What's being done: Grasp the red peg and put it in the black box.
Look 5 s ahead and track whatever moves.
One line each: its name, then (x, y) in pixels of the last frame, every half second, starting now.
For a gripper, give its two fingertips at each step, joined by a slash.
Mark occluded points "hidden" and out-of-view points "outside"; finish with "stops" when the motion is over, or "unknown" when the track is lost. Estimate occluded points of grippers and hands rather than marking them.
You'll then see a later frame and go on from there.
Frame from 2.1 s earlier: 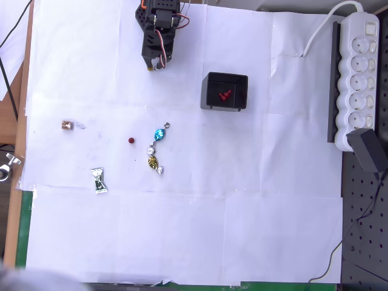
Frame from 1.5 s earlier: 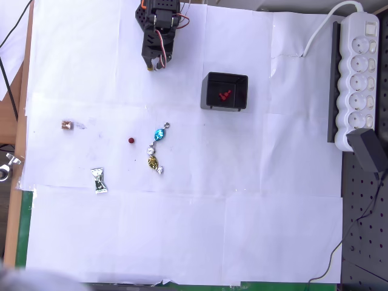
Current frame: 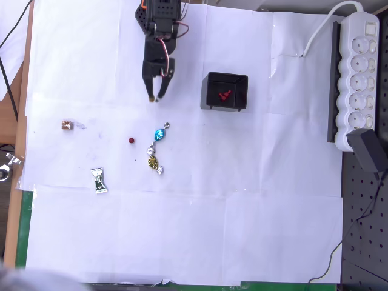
black robot gripper: (152, 101)/(157, 101) (141, 106)/(146, 106) (135, 111)/(140, 111) (137, 118)/(141, 119) (135, 128)/(141, 130) (131, 128)/(145, 131) (129, 132)/(147, 136) (127, 135)/(139, 139) (126, 136)/(141, 141) (124, 136)/(140, 141) (121, 136)/(135, 141)

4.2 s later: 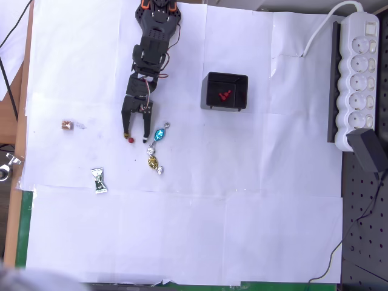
red peg: (131, 140) (131, 140) (129, 140) (129, 140) (129, 140) (128, 140) (124, 139) (126, 138) (141, 128) (194, 99) (229, 87)
black robot gripper: (126, 136)/(144, 142) (123, 136)/(136, 141) (119, 136)/(133, 141) (119, 137)/(133, 142) (119, 138)/(133, 143) (119, 139)/(132, 143) (119, 139)/(127, 141) (122, 138)/(130, 140) (138, 127)/(145, 129) (190, 99)/(197, 100) (225, 85)/(233, 86)

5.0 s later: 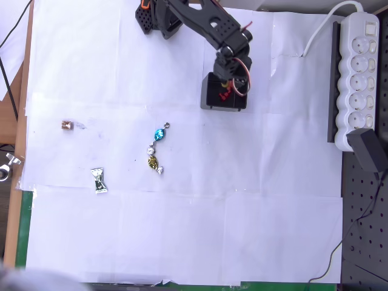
red peg: (229, 87) (226, 91) (223, 89) stops
black robot gripper: (225, 85)/(233, 86) (221, 89)/(239, 90) (218, 89)/(235, 91) (198, 94)/(206, 93) (168, 91)/(173, 90) (159, 85)/(164, 84) (157, 78)/(162, 77) (154, 72)/(159, 71) stops

